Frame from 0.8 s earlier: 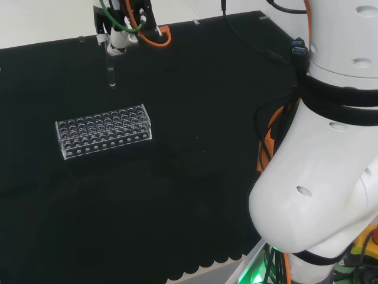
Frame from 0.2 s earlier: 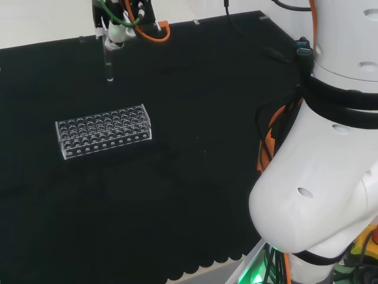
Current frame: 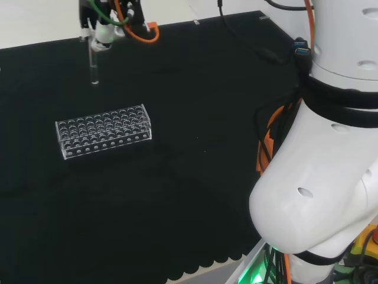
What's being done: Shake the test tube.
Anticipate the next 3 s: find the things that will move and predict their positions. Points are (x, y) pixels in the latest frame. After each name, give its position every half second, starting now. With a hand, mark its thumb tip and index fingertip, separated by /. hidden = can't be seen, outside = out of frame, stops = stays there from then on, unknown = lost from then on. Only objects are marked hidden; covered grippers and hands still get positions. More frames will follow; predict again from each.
clear glass test tube: (93, 57) (66, 59) (74, 61) (82, 63) (87, 65) (107, 63) (127, 57)
robot hand: (96, 46)/(86, 34) (69, 46)/(60, 33) (77, 48)/(68, 36) (84, 51)/(75, 39) (89, 54)/(80, 42) (107, 53)/(98, 42) (126, 48)/(118, 38)

